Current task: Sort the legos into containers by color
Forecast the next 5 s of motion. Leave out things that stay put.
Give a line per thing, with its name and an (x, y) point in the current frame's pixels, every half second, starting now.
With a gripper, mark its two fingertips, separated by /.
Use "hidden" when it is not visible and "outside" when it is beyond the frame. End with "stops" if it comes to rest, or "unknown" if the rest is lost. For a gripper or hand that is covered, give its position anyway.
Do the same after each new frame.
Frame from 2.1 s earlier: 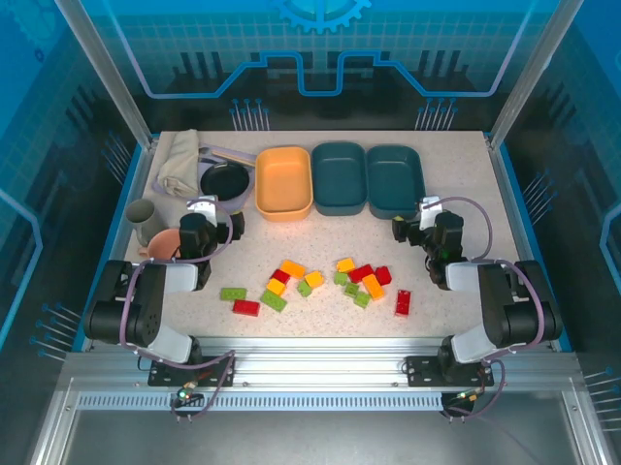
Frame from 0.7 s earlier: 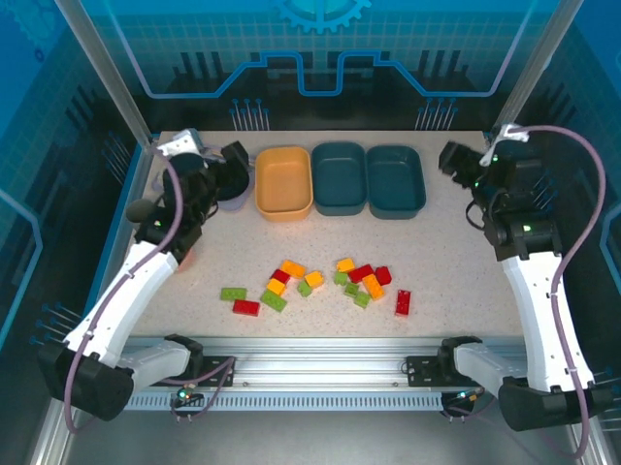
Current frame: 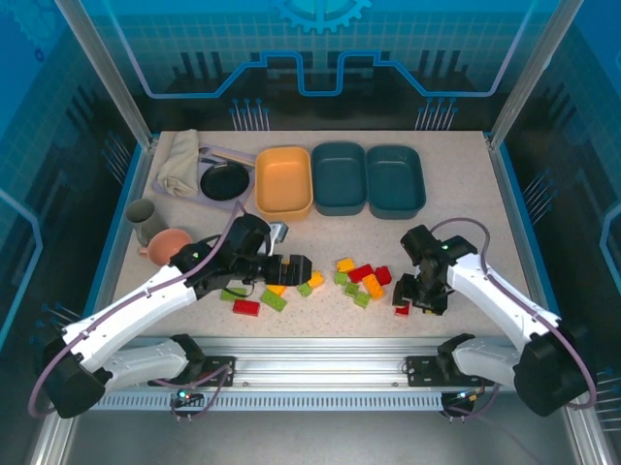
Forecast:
long red brick: (403, 302) (403, 303) (405, 303) (397, 226) (393, 188) stops
long green brick: (233, 294) (233, 294) (233, 294) (233, 294) (233, 294) (233, 294) (233, 294) (233, 294) (233, 294) (233, 292) (238, 274)
robot's left gripper: (278, 269)/(309, 271) (290, 280)/(320, 283) (292, 280)/(322, 283) (302, 236)/(333, 231) (324, 178)/(354, 167) (317, 180)/(346, 169) (236, 275)/(261, 252) (223, 304)/(238, 279) (226, 306)/(236, 285) (227, 306)/(232, 295) (232, 280)/(237, 270)
robot's right gripper: (401, 305)/(423, 311) (394, 300)/(412, 305) (399, 302)/(409, 304) (392, 224)/(402, 226) (388, 186)/(397, 188) (384, 182)/(399, 185) (324, 218)/(340, 211) (305, 286)/(317, 269) (297, 284)/(309, 266) (295, 284)/(307, 267) (301, 271)/(315, 256)

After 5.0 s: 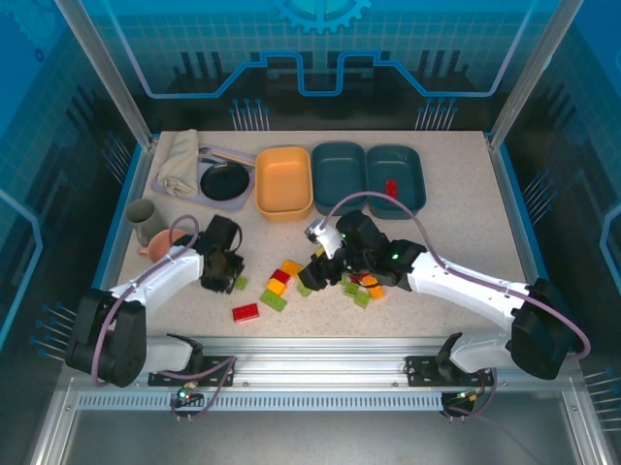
long green brick: (236, 280) (272, 195) (288, 191) (290, 195) stops
long orange brick: (374, 287) (374, 287) (374, 287) (374, 287) (374, 287) (374, 287) (378, 285) (381, 282) (375, 264) (355, 224) (339, 189)
robot's left gripper: (231, 285)/(236, 275) (267, 194)/(274, 187) (285, 192)/(293, 187) (281, 198)/(297, 188) (284, 200)/(307, 187) (276, 251)/(299, 239) (278, 250)/(301, 238) (285, 251)/(308, 239) (296, 240)/(319, 225) (280, 197)/(298, 178) (272, 205)/(290, 187)
robot's right gripper: (299, 274)/(313, 259) (333, 215)/(353, 211) (342, 188)/(362, 190) (368, 234)/(388, 238) (370, 290)/(391, 291) (368, 289)/(389, 291) (369, 287)/(386, 288) (375, 286)/(386, 287) (368, 259)/(379, 260) (339, 194)/(348, 195) (330, 190)/(345, 192)

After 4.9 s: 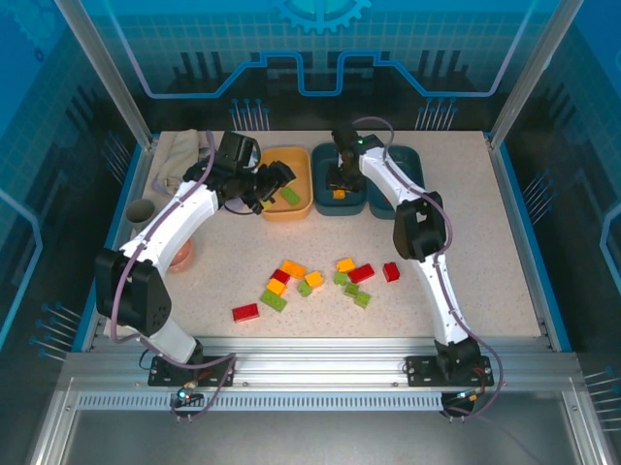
long green brick: (274, 300) (274, 300) (274, 300) (274, 300) (274, 300) hidden hidden hidden (281, 203) hidden hidden
robot's left gripper: (274, 200)/(292, 182) (270, 272)/(288, 257) (273, 309)/(289, 294) (271, 315)/(286, 300) (272, 311)/(284, 301) (268, 306)/(277, 299) (254, 245)/(262, 237) (274, 199)/(283, 194) (277, 210)/(288, 204) (279, 197)/(300, 184) (308, 243)/(335, 240)
robot's right gripper: (332, 189)/(344, 190) (326, 185)/(344, 183) (330, 281)/(348, 268) (333, 281)/(351, 267) (332, 283)/(350, 269) (332, 282)/(349, 269) (331, 224)/(352, 218) (337, 189)/(358, 194) (326, 177)/(345, 184) (366, 212)/(388, 220) (385, 254)/(405, 275)

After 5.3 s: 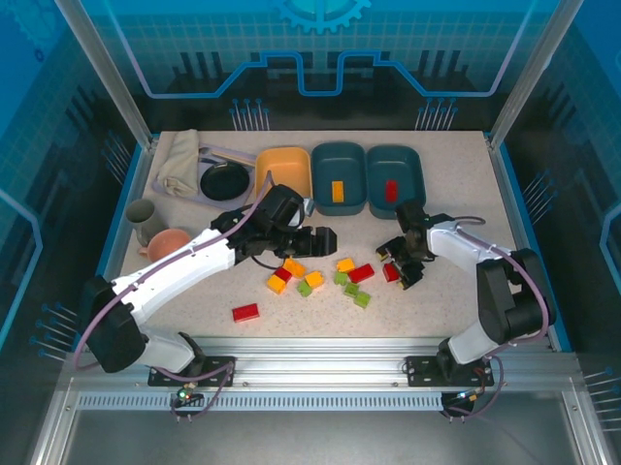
small red brick: (391, 271) (393, 252) (390, 208) (388, 193) (387, 201) (386, 201) hidden hidden hidden (386, 201) (386, 201)
small yellow brick: (345, 264) (345, 264) (345, 264) (345, 264) (345, 264) (345, 264) (345, 264) (345, 264) (347, 265) (348, 252) (344, 196)
robot's left gripper: (307, 249)/(333, 247) (308, 247)/(335, 245) (305, 200)/(331, 192) (307, 185)/(331, 173) (305, 190)/(329, 177) (280, 211)/(305, 197) (250, 253)/(276, 237) (251, 269)/(276, 252) (259, 268)/(283, 251) (260, 268)/(284, 251) (267, 224)/(291, 206)
robot's right gripper: (383, 261)/(398, 282) (387, 263)/(394, 273) (386, 182)/(397, 188) (383, 196)/(393, 201) (377, 197)/(394, 203) (370, 175)/(390, 178) (333, 223)/(354, 218) (330, 257)/(355, 248) (335, 270)/(357, 261) (340, 265)/(352, 260) (338, 183)/(351, 183)

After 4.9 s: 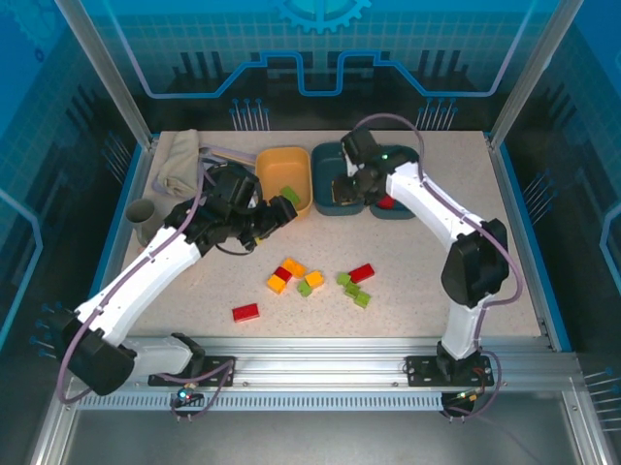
small yellow brick: (345, 198) (336, 188) (328, 190) (326, 198) stops
long red brick: (361, 273) (361, 273) (361, 273) (361, 273) (361, 273) (361, 273) (361, 273) (360, 265) (362, 254) (384, 224) (407, 195)
robot's left gripper: (268, 233)/(292, 216) (273, 210)/(296, 193) (277, 205)/(300, 190) (277, 205)/(300, 190) (273, 236)/(297, 222) (257, 271)/(281, 257) (260, 273)/(285, 260) (260, 272)/(285, 259) (266, 259)/(291, 245) (304, 199)/(329, 185) (306, 195)/(329, 181)
robot's right gripper: (340, 197)/(354, 196) (331, 183)/(342, 189) (325, 185)/(333, 194) (321, 186)/(333, 200) (341, 189)/(358, 202) (359, 269)/(382, 282) (353, 260)/(370, 278) (356, 267)/(365, 277) (359, 237)/(367, 243) (405, 183)/(414, 185) (403, 194)/(414, 195)

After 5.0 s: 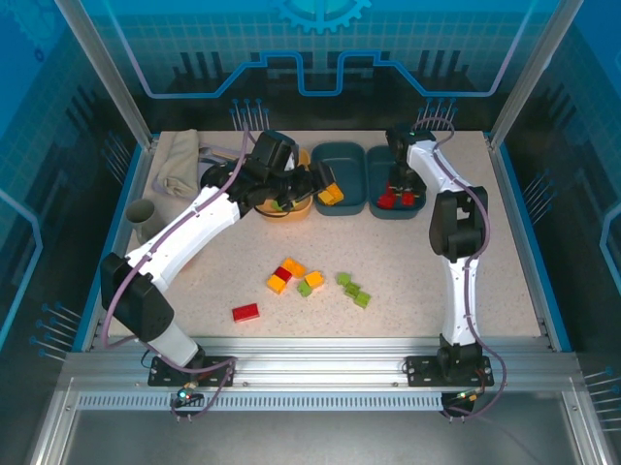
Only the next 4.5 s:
small green brick: (304, 289) hidden hidden hidden hidden hidden hidden hidden hidden (269, 187)
robot's left gripper: (305, 195)/(329, 181) (288, 226)/(312, 212) (289, 285)/(313, 273) (296, 303)/(320, 297) (296, 296)/(312, 294) (300, 291)/(307, 291) (285, 236)/(293, 233) (274, 194)/(281, 192) (272, 196)/(279, 193) (267, 193)/(283, 186)
robot's right gripper: (403, 194)/(414, 195) (393, 177)/(413, 179) (354, 246)/(374, 241) (356, 275)/(375, 270) (350, 275)/(368, 270) (349, 275)/(367, 271) (345, 231)/(362, 230) (319, 193)/(337, 196) (319, 195)/(337, 199) (322, 206)/(341, 208)

